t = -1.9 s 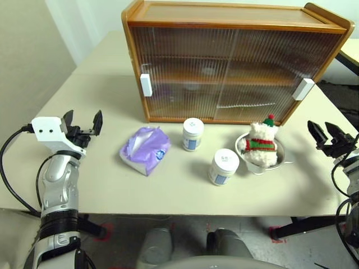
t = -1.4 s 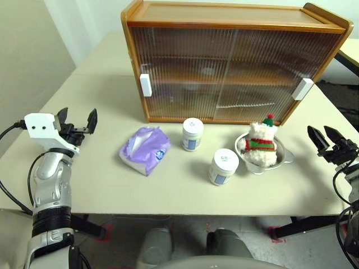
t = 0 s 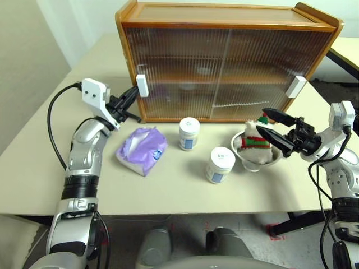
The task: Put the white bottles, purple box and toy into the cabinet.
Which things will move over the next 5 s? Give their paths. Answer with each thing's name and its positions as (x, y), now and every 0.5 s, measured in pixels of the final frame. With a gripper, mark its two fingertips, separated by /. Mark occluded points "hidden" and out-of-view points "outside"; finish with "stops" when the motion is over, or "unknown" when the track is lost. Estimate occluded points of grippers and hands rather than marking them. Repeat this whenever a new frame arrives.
ribbed glass sliding door: (178, 72) (191, 72) (224, 72) (233, 71) (243, 71) (254, 71) (260, 72) stops
purple tissue pack: (142, 150) (143, 150) (144, 150) (141, 150) (138, 151) (137, 151) (141, 150) (142, 147) (153, 111) (158, 81) (161, 64)
left gripper: (136, 86)/(139, 88) (148, 86)/(151, 87) (178, 87)/(180, 89) (159, 92)/(166, 96) (140, 97)/(152, 103) (115, 110)/(134, 117) (133, 146)/(137, 146) (132, 142)/(136, 143) (142, 109)/(146, 109) (149, 81)/(153, 82) (153, 64)/(157, 65)
right gripper: (256, 126)/(262, 109) (255, 126)/(262, 109) (255, 128)/(260, 110) (252, 129)/(256, 110) (249, 129)/(252, 109) (247, 129)/(249, 109) (244, 132)/(247, 112) (243, 133)/(247, 113) (241, 131)/(245, 111) (239, 134)/(246, 114) (233, 136)/(240, 115)

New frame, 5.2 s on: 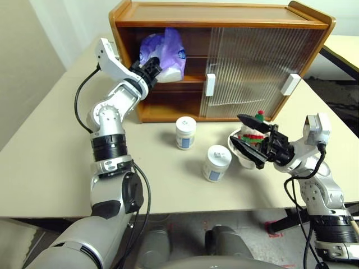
purple tissue pack: (163, 58) (169, 67) (170, 67) (174, 67) (175, 61) (179, 56) (181, 56) (182, 56) (184, 56) (183, 55) (181, 55)
left gripper: (155, 58)/(159, 59) (156, 41)/(169, 52) (152, 48)/(160, 53) (160, 68)/(164, 69) (165, 70)/(169, 71) (172, 66)/(176, 67) (161, 81)/(171, 87) (157, 103)/(172, 114) (169, 122)/(182, 137) (178, 130)/(192, 145) (182, 130)/(197, 143)
right gripper: (230, 137)/(237, 115) (225, 138)/(232, 117) (224, 138)/(230, 116) (222, 141)/(228, 119) (220, 143)/(226, 121) (220, 142)/(227, 121) (219, 142)/(226, 121) (220, 138)/(228, 118) (222, 133)/(232, 113) (225, 127)/(236, 109) (228, 119)/(240, 103)

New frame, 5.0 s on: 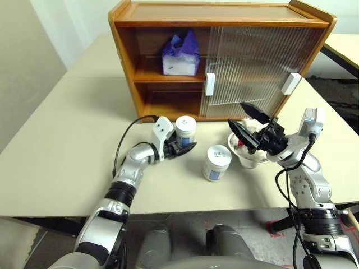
ribbed glass sliding door: (257, 70) (257, 70) (253, 69) (250, 69) (247, 69) (243, 68) (244, 68) (238, 68) stops
purple tissue pack: (181, 55) (181, 55) (177, 55) (174, 55) (171, 55) (168, 55) (168, 55) (163, 56) stops
white bottle with blue label: (186, 132) (169, 98) (174, 100) (176, 101) (174, 99) (172, 100) (168, 100) stops
white bottle with blue label: (217, 163) (217, 163) (215, 163) (213, 163) (211, 162) (209, 162) stops
left gripper: (182, 130)/(197, 143) (163, 99)/(181, 108) (167, 101)/(184, 110) (168, 101)/(185, 109) (166, 100)/(183, 107) (164, 100)/(182, 108) (160, 101)/(178, 108) stops
right gripper: (228, 119)/(240, 103) (222, 122)/(233, 105) (223, 122)/(234, 105) (223, 123)/(235, 106) (225, 124)/(237, 107) (227, 126)/(239, 108) (225, 124)/(238, 105) (229, 117)/(242, 102) (228, 119)/(239, 104) (224, 125)/(234, 108) (222, 125)/(232, 108)

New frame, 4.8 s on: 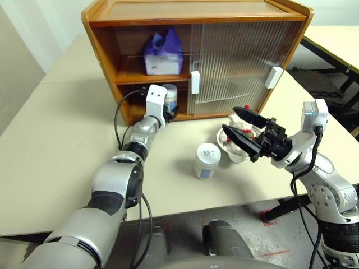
ribbed glass sliding door: (240, 67) (240, 67) (241, 67) (246, 68) (246, 68) (248, 68) (251, 68) (256, 69) (253, 68) (250, 68) (247, 68)
purple tissue pack: (164, 54) (164, 54) (165, 54) (169, 54) (170, 54) (172, 54) (175, 54) (181, 54) (177, 54) (174, 54) (172, 54)
white bottle with blue label: (169, 99) (167, 98) (168, 98) (169, 97) (169, 97) (169, 97) (172, 96) (176, 95) stops
white bottle with blue label: (208, 161) (208, 161) (208, 161) (210, 161) (211, 161) (212, 161) (213, 160) (216, 160) (214, 161) stops
left gripper: (161, 99)/(179, 106) (157, 99)/(180, 107) (154, 99)/(179, 106) (152, 97)/(178, 102) (149, 98)/(176, 102) (152, 102)/(161, 103) (154, 101)/(158, 101) (159, 99)/(163, 100) (167, 100)/(170, 100) (167, 99)/(170, 100) (164, 96)/(167, 97)
right gripper: (222, 125)/(233, 108) (221, 124)/(231, 107) (218, 120)/(228, 104) (224, 118)/(233, 102) (227, 118)/(235, 102) (227, 117)/(235, 101) (227, 117)/(235, 100) (227, 117)/(235, 101) (225, 117)/(234, 101) stops

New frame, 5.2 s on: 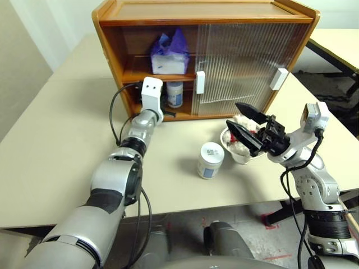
white bottle with blue label: (175, 93) (178, 92) (179, 92) (182, 92) (180, 92) (180, 92) (185, 92) stops
white bottle with blue label: (210, 160) (208, 160) (208, 160) (211, 160) (206, 154) (186, 126) (160, 103) (162, 98) stops
left gripper: (163, 94)/(167, 95) (172, 95)/(176, 96) (176, 113)/(181, 123) (189, 142)/(194, 166) (203, 148)/(208, 171) (183, 127)/(193, 139) (153, 106)/(170, 111) (154, 101)/(171, 105) (151, 101)/(169, 106) (148, 101)/(171, 106) (158, 106)/(178, 108)

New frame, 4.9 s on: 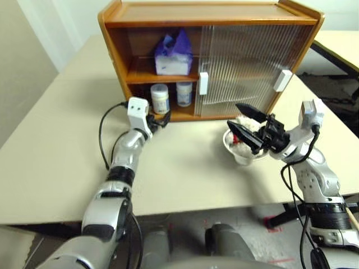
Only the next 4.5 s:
ribbed glass sliding door: (248, 69) (248, 68) (244, 68) (232, 68) (207, 69) (176, 71) (158, 72) (165, 71) (165, 71) (168, 70)
purple tissue pack: (173, 55) (173, 54) (169, 55) (165, 56) (158, 58) (159, 58) (164, 57) (171, 55) stops
white bottle with blue label: (184, 93) (184, 92) (181, 92) (177, 93) (172, 94) (173, 94) (178, 94) (184, 93) stops
white bottle with blue label: (160, 99) (160, 99) (157, 99) (153, 100) (148, 101) (149, 101) (153, 100) (160, 99) stops
left gripper: (146, 108)/(171, 110) (204, 98)/(208, 100) (211, 89)/(214, 91) (199, 84)/(202, 85) (178, 82)/(181, 83) (152, 81)/(155, 82) (131, 82)/(134, 83) (141, 91)/(157, 98) (147, 124)/(160, 143) (150, 129)/(163, 151)
right gripper: (227, 121)/(236, 104) (230, 119)/(238, 103) (231, 120)/(240, 104) (230, 121)/(239, 104) (228, 123)/(237, 106) (227, 123)/(236, 106) (225, 122)/(233, 105) (246, 113)/(254, 99) (297, 89)/(300, 87) (296, 79)/(298, 77)

